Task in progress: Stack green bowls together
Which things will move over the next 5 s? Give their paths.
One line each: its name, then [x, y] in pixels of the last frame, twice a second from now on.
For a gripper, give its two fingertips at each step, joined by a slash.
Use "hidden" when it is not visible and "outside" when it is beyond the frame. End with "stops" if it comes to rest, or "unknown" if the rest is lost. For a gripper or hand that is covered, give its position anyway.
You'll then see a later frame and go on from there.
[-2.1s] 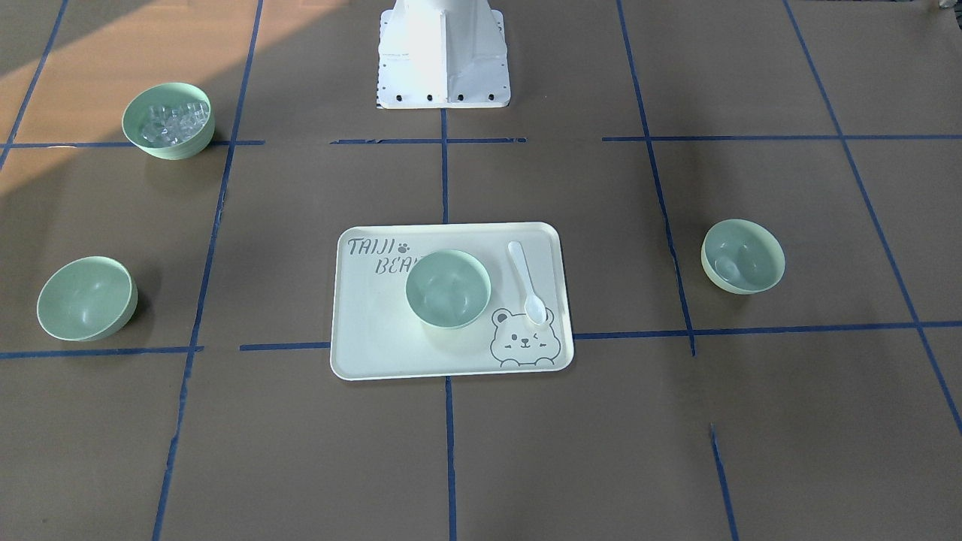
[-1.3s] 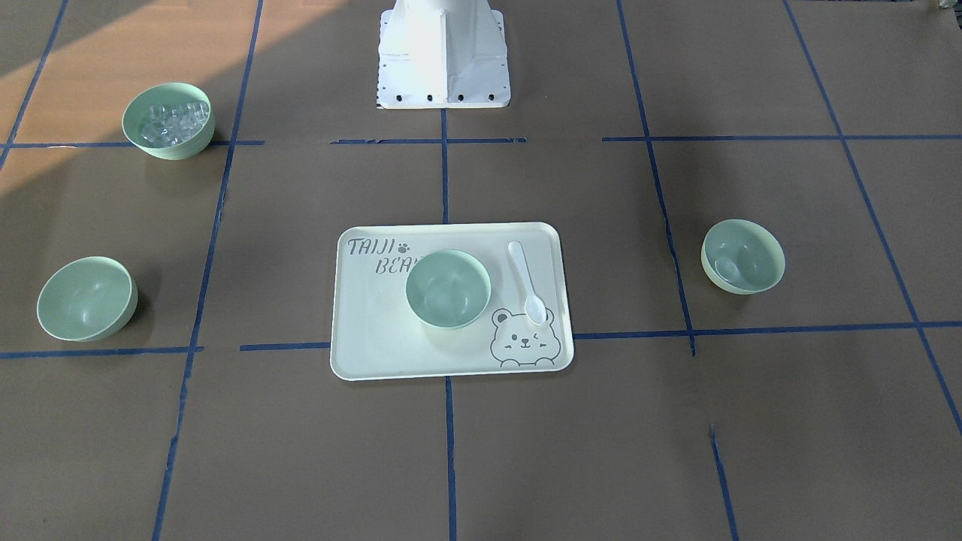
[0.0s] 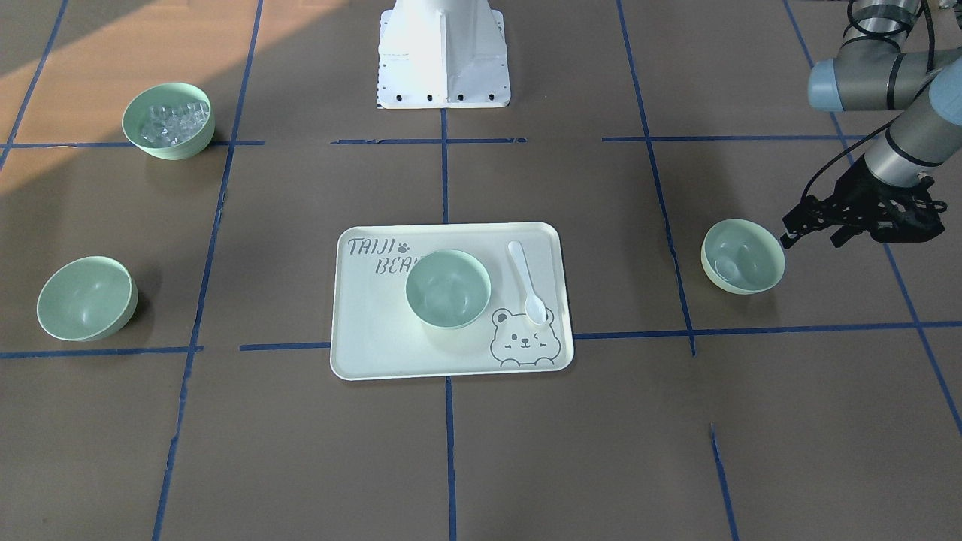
green bowl: [743, 257] [743, 257] [743, 257] [740, 255] [728, 245] [712, 241] [695, 238] [678, 235] [618, 238] [542, 242] [466, 246]
robot's left gripper: [832, 245]/[785, 245] [806, 258]/[763, 260] [785, 260]/[756, 262] [776, 261]/[760, 262] [761, 251]/[759, 251] [743, 230]/[741, 230] [728, 231]/[726, 231] [712, 234]/[710, 234] [654, 236]/[652, 236] [560, 236]/[558, 237] [502, 242]/[499, 243]
robot's right gripper: outside outside outside outside [19, 281]/outside [73, 293]/[17, 295] [71, 300]/[17, 303] [67, 304]/[35, 306] [61, 301]/[59, 301] [54, 307]/[52, 307] [48, 314]/[46, 315]

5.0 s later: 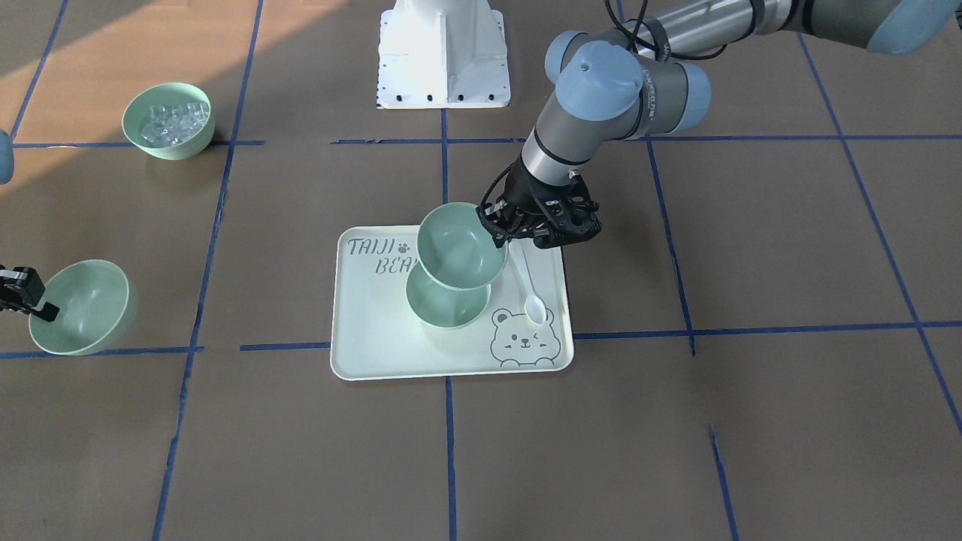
green bowl: [461, 246] [457, 259] [452, 271] [451, 278] [450, 281] stops
green bowl: [83, 308] [82, 307] [81, 307] [81, 307] [102, 307] [124, 307] [181, 299] [289, 281] [396, 263] [438, 268] [445, 272]
robot's left gripper: [500, 242]/[498, 243] [488, 252]/[485, 252] [490, 266]/[487, 267] [489, 273]/[487, 273] [500, 277]/[474, 281] [529, 278]/[480, 288] [583, 258]/[530, 266] [675, 249]/[617, 255] [758, 255]/[696, 257] [825, 261]/[760, 261] [844, 261]/[777, 262]
robot's right gripper: [48, 315]/[46, 315] [46, 314]/[44, 315] [46, 314]/[44, 314] [45, 314]/[43, 314] [46, 314]/[44, 314] [60, 322]/[58, 322] [150, 299]/[148, 299] [274, 268]/[272, 268] [359, 268]/[356, 268] [400, 278]/[398, 278] [409, 276]/[407, 277]

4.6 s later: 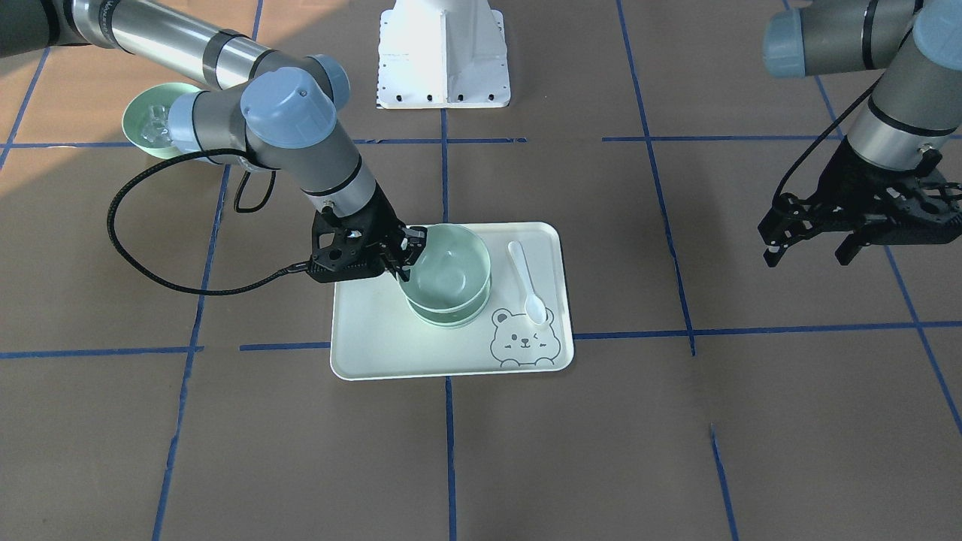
robot's left gripper: [835, 261]/[769, 262] [845, 261]/[778, 262] [845, 261]/[778, 262] [845, 262]/[779, 263] [878, 257]/[809, 257] outside/[897, 237] outside outside outside outside outside
robot's right gripper: [403, 277]/[401, 278] [411, 277]/[408, 277] [418, 281]/[404, 283] [434, 280]/[378, 286] [331, 284]/[268, 289] [143, 256]/[70, 270] outside outside outside outside outside

